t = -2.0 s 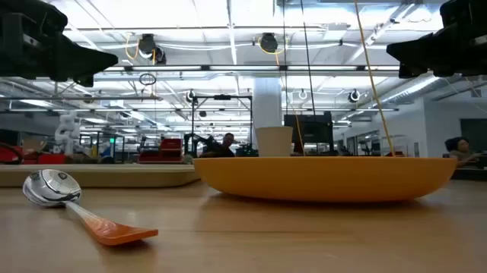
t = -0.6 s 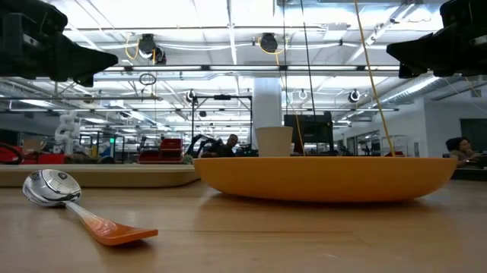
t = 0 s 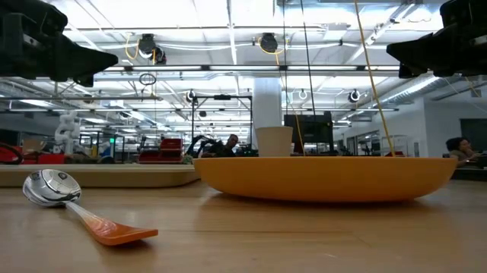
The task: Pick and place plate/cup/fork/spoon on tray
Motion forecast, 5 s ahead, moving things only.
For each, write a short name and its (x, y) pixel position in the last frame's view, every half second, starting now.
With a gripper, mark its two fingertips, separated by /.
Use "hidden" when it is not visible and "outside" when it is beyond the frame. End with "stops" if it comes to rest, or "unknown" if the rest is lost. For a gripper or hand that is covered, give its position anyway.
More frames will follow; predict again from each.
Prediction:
beige paper cup: (274, 152) (274, 152) (274, 152) (274, 152) (274, 152) (274, 152) (274, 152) (267, 151) stops
robot's left gripper: (117, 60)/(116, 60) (117, 58)/(116, 57) (117, 42)/(116, 41) outside outside (249, 23)/(249, 23) (266, 112)/(264, 114) (267, 130)/(265, 132) (268, 98)/(266, 99) (268, 123)/(264, 127) (263, 134)/(261, 135)
robot's right gripper: (389, 53)/(389, 53) (389, 53)/(389, 53) (389, 53)/(389, 53) (389, 47)/(389, 47) (380, 38)/(380, 38) (376, 50)/(376, 50) (376, 51)/(376, 51) (376, 60)/(376, 60) stops

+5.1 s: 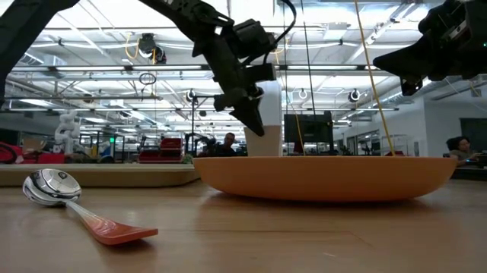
beige paper cup: (263, 151) (246, 106) (211, 89) (202, 124) (199, 140) (196, 147) (197, 151) stops
robot's left gripper: (262, 134)/(262, 135) (243, 87)/(243, 87) (210, 76)/(210, 76) (202, 116)/(202, 116) (197, 128)/(197, 129) (197, 136)/(197, 137) (198, 140)/(198, 140) (200, 137)/(200, 138) (205, 115)/(205, 116) (213, 80)/(210, 79) (222, 63)/(209, 57)
robot's right gripper: (375, 63)/(375, 63) (375, 65)/(375, 65) (374, 64)/(374, 64) (374, 64)/(374, 64) (374, 64)/(374, 64) (374, 63)/(374, 63) (374, 63)/(374, 63) (374, 63)/(374, 63) (374, 63)/(374, 63) (374, 63)/(374, 63) (375, 73)/(374, 73)

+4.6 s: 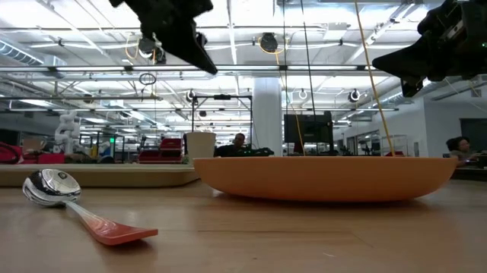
orange plate: (325, 178) (325, 178) (328, 172) (341, 139) (355, 107) (322, 85) (224, 86) (158, 108) (144, 146) (141, 157) (142, 155)
robot's left gripper: (216, 72)/(213, 71) (226, 72)/(209, 66) (227, 140)/(200, 143) (237, 178)/(208, 194) (268, 137)/(265, 139) (262, 72)/(261, 73) (176, 73)/(176, 73) (146, 99)/(145, 99) (136, 147)/(136, 147) (139, 153)/(139, 153) (142, 150)/(141, 151)
robot's right gripper: (375, 63)/(375, 63) (375, 73)/(375, 73) (372, 88)/(372, 88) (372, 89)/(372, 89) (372, 85)/(372, 85) (369, 84)/(369, 84) (365, 88)/(365, 88) (362, 91)/(362, 91) (361, 92)/(361, 92) (361, 88)/(361, 88) (358, 100)/(358, 100)

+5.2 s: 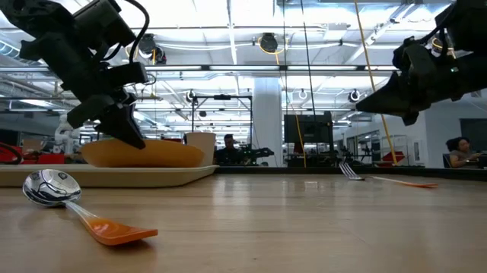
orange plate: (143, 154) (141, 168) stops
metal fork with orange handle: (386, 178) (386, 178) (386, 178) (385, 178) (381, 178) (379, 177) (370, 172) (361, 167) (333, 136) (298, 64) (290, 35)
robot's left gripper: (145, 147)/(144, 148) (146, 144)/(144, 147) (187, 75)/(187, 74) (199, 56)/(200, 53) (199, 55)/(201, 53) (199, 56)/(200, 53) (199, 55)/(201, 53) (200, 55)/(201, 52) (200, 51)/(201, 47) (239, 60)/(242, 54) (279, 44)/(290, 28)
robot's right gripper: (356, 107)/(356, 108) (349, 122)/(351, 125) (360, 144)/(364, 147) (363, 168)/(368, 169) (361, 174)/(366, 175) (364, 169)/(369, 169) (364, 180)/(369, 180) (363, 177)/(363, 177) (308, 124)/(308, 124) (280, 47)/(280, 47) (279, 9)/(279, 9)

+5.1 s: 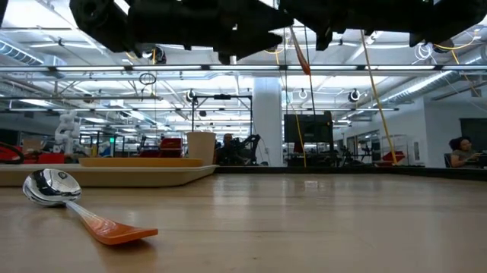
metal fork with orange handle: (290, 31) (287, 36) (287, 33) (286, 34) (286, 35) (271, 40) (239, 51) (235, 52) (235, 52) (237, 52) (240, 59)
robot's left gripper: (284, 38)/(294, 20) (305, 42)/(314, 29) (300, 31)/(306, 22) (292, 24)/(295, 18) (291, 31)/(293, 28) (274, 40)/(274, 40) (236, 70)/(236, 70) (229, 68)/(229, 68) (231, 67)/(232, 68) (231, 66)/(232, 67) (227, 51)/(233, 61)
robot's right gripper: (277, 6)/(277, 6) (271, 12)/(271, 12) (273, 3)/(273, 3) (275, 2)/(275, 2) (274, 4)/(274, 5) (275, 6)/(274, 13) (270, 9)/(275, 22) outside/(270, 13) (266, 1)/(266, 12) (266, 10)/(266, 11) (266, 17)/(266, 17)

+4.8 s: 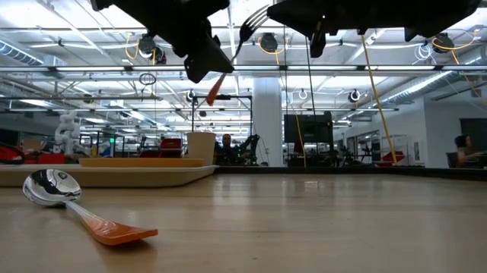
metal fork with orange handle: (237, 52) (245, 70) (248, 66) (250, 63) (256, 67) (262, 71) (267, 74) (266, 74) (266, 73) (263, 74) (255, 77)
robot's left gripper: (230, 62)/(234, 69) (231, 39)/(234, 40) (242, 52)/(237, 43) (243, 55)/(236, 44) (263, 83)/(254, 71) (268, 85)/(259, 74) (268, 87)/(261, 78) (266, 85)/(259, 76) (267, 88)/(260, 79) (268, 87)/(263, 81) (263, 85)/(262, 84)
robot's right gripper: (266, 13)/(266, 13) (266, 25)/(266, 25) (275, 9)/(275, 9) (291, 18)/(291, 18) (312, 24)/(312, 24) (319, 34)/(319, 34) (318, 34)/(318, 34) (318, 34)/(318, 34) (318, 34)/(318, 34) (318, 33)/(318, 33) (314, 32)/(313, 32)

